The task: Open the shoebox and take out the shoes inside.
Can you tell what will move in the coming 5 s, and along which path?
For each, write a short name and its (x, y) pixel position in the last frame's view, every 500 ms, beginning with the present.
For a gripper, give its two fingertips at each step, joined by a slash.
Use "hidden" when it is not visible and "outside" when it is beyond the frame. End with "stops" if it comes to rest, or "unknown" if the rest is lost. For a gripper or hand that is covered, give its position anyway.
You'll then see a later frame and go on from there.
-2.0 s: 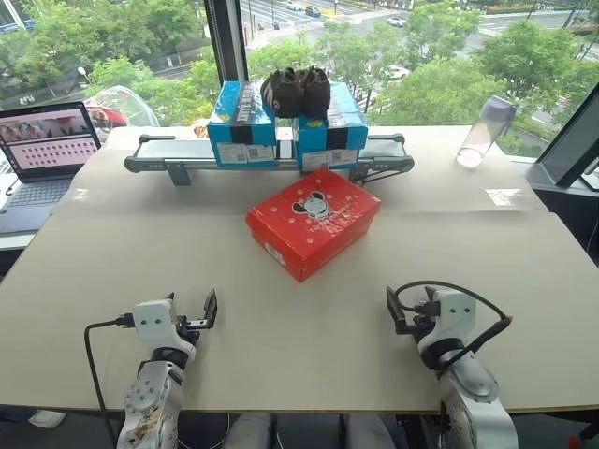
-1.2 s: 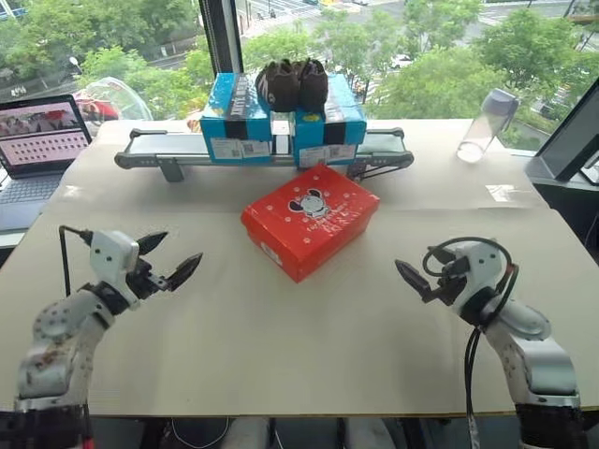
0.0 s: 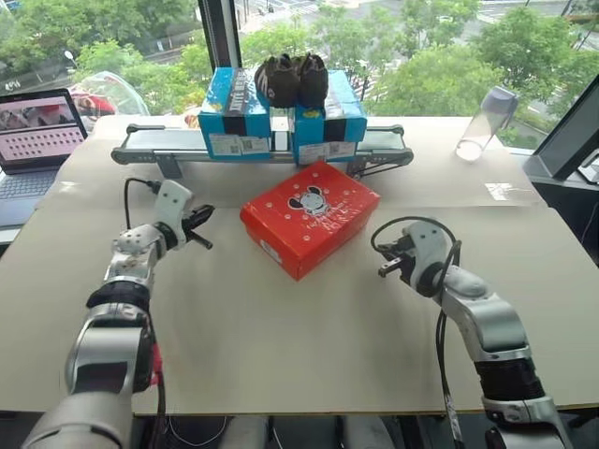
red shoebox: (312, 222) (312, 223) (307, 243) (305, 274) (309, 283) (305, 284) (293, 283) (276, 262) (223, 249) (233, 279) (233, 279)
left gripper: (210, 206)/(214, 209) (259, 216)/(262, 222) (262, 251)/(264, 256) (252, 279)/(255, 284) (230, 288)/(235, 292) (220, 234)/(223, 258) (214, 204)/(214, 255) (167, 184)/(176, 237) (121, 188)/(137, 262) (162, 227)/(177, 284) (172, 222)/(187, 271)
right gripper: (376, 247)/(382, 246) (348, 234)/(353, 231) (352, 245)/(355, 241) (356, 282)/(359, 278) (387, 278)/(390, 275) (396, 282)/(399, 279) (355, 283)/(357, 280) (303, 197)/(307, 195) (192, 225)/(196, 223) (265, 205)/(269, 202) (279, 228)/(274, 208)

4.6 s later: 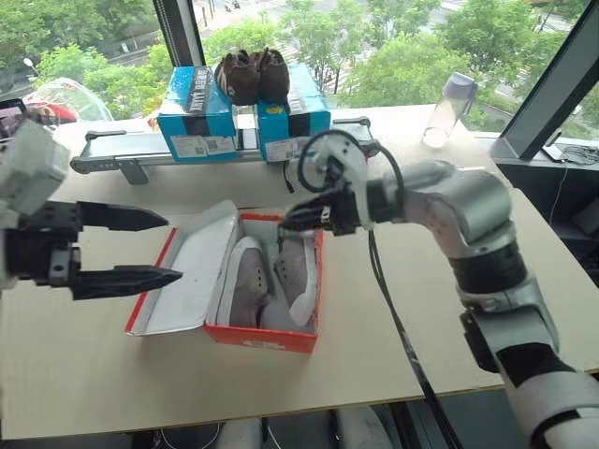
left gripper: (169, 223)/(183, 274) (173, 222)/(187, 270) (176, 221)/(191, 267) (179, 223)/(195, 267) (179, 218)/(197, 262) (183, 220)/(201, 265) (186, 219)/(204, 265) (187, 217)/(204, 263) (188, 215)/(205, 261) stops
right gripper: (278, 226)/(283, 216) (279, 228)/(271, 206) (281, 229)/(260, 196) (297, 240)/(267, 206) (312, 249)/(282, 218) (316, 253)/(285, 223) (317, 251)/(286, 223) (317, 247)/(286, 222) (317, 257)/(286, 234) (312, 258)/(282, 238) (307, 257)/(287, 243)

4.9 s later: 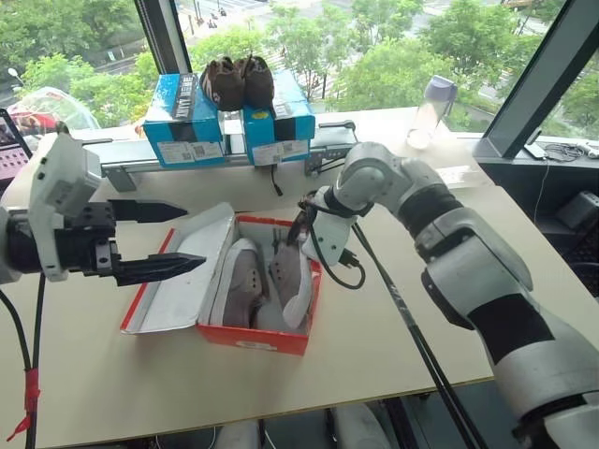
left gripper: (189, 212)/(207, 258) (196, 210)/(212, 256) (202, 208)/(218, 254) (208, 207)/(222, 253) (205, 205)/(221, 250) (203, 202)/(220, 248) (199, 206)/(219, 251) (192, 209)/(214, 254) (198, 208)/(220, 253) (213, 204)/(231, 247) (227, 200)/(243, 241)
right gripper: (307, 259)/(287, 245) (308, 250)/(286, 232) (309, 241)/(285, 220) (316, 246)/(289, 223) (311, 250)/(285, 228) (306, 254)/(281, 234) (301, 263)/(276, 246) (295, 272)/(274, 257) (295, 271)/(276, 260) (303, 262)/(280, 252) (311, 253)/(285, 244)

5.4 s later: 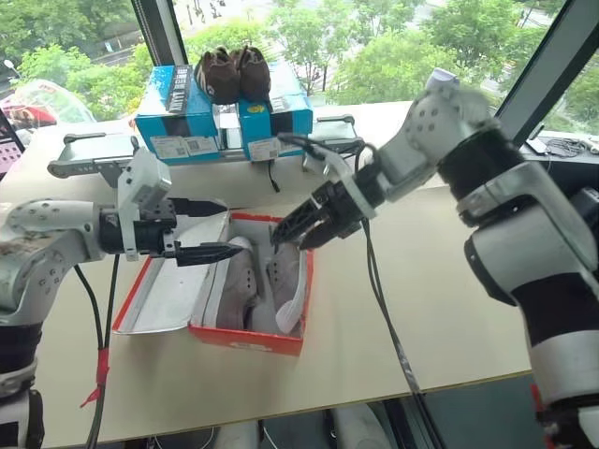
red shoebox: (220, 280) (222, 278) (230, 274) (232, 274) (232, 276) (229, 279) (230, 279) (227, 279) (229, 279) (229, 279) (223, 280)
grey canvas shoe: (231, 286) (234, 284) (241, 282) (242, 282) (241, 283) (237, 284) (237, 284) (234, 284) (237, 284) (237, 285) (231, 286)
left gripper: (228, 209)/(244, 248) (223, 204)/(239, 244) (216, 199)/(234, 240) (218, 202)/(235, 244) (218, 203)/(235, 244) (216, 197)/(235, 238) (221, 195)/(240, 236) (220, 195)/(239, 236) (212, 197)/(232, 238) (203, 195)/(225, 237) (195, 195)/(219, 238)
right gripper: (299, 249)/(271, 241) (288, 258)/(262, 254) (301, 237)/(274, 239) (307, 251)/(276, 255) (308, 249)/(284, 249) (296, 240)/(286, 231) (280, 216)/(284, 183) (319, 251)/(296, 216) (314, 263)/(287, 233) (312, 273)/(282, 251) (305, 277)/(276, 257)

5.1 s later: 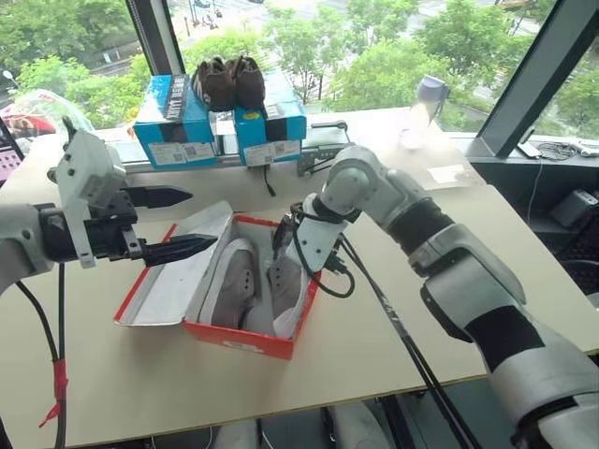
red shoebox: (222, 281) (224, 281) (209, 275) (221, 288) (234, 301) (240, 299) (232, 301) stops
grey canvas shoe: (287, 286) (285, 289) (262, 282) (265, 224) (269, 166) (442, 179) (457, 234) (449, 229) stops
grey canvas shoe: (229, 286) (232, 287) (218, 279) (232, 289) (246, 298) (252, 297) (246, 299) stops
left gripper: (194, 195)/(218, 239) (194, 198)/(221, 240) (195, 192)/(222, 235) (208, 183)/(231, 227) (222, 174)/(241, 219) (205, 177)/(218, 224) (206, 166)/(218, 216) (202, 170)/(215, 217) (200, 177)/(214, 222) (199, 182)/(212, 226) (196, 181)/(209, 224)
right gripper: (303, 278)/(274, 258) (295, 279)/(281, 268) (275, 268)/(266, 260) (284, 213)/(275, 202) (293, 157)/(285, 143) (449, 194)/(451, 184) (439, 222)/(453, 207) (382, 216)/(395, 181) (319, 289)/(301, 243) (279, 306)/(246, 268) (259, 316)/(226, 287)

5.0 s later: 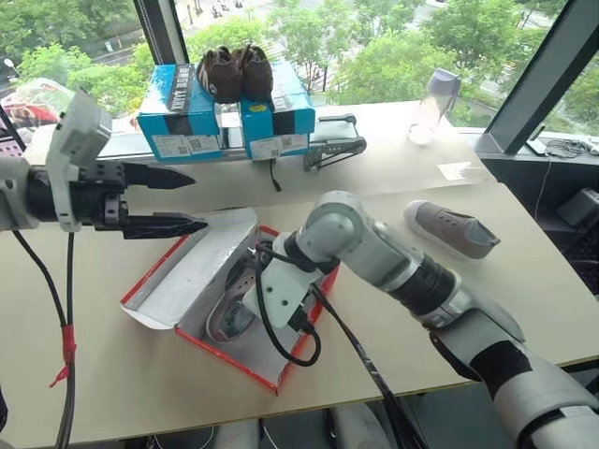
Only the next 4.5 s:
red shoebox: (232, 299) (232, 299) (230, 298) (238, 291) (242, 288) stops
grey canvas shoe: (246, 297) (246, 297) (243, 298) (260, 264) (296, 217) (398, 186) (425, 246) (422, 253) stops
left gripper: (196, 181)/(209, 224) (194, 182)/(208, 224) (194, 182)/(209, 226) (206, 178)/(219, 222) (219, 176)/(231, 219) (230, 182)/(240, 223) (234, 181)/(243, 223) (232, 183)/(241, 226) (197, 158)/(221, 192) (94, 210)/(146, 209)
right gripper: (259, 316)/(226, 287) (241, 327)/(207, 306) (236, 320)/(224, 311) (245, 285)/(237, 275) (265, 218)/(266, 206) (370, 160)/(371, 150) (398, 221)/(401, 214) (388, 227)/(397, 215) (394, 122)/(421, 114) (436, 227)/(480, 210)

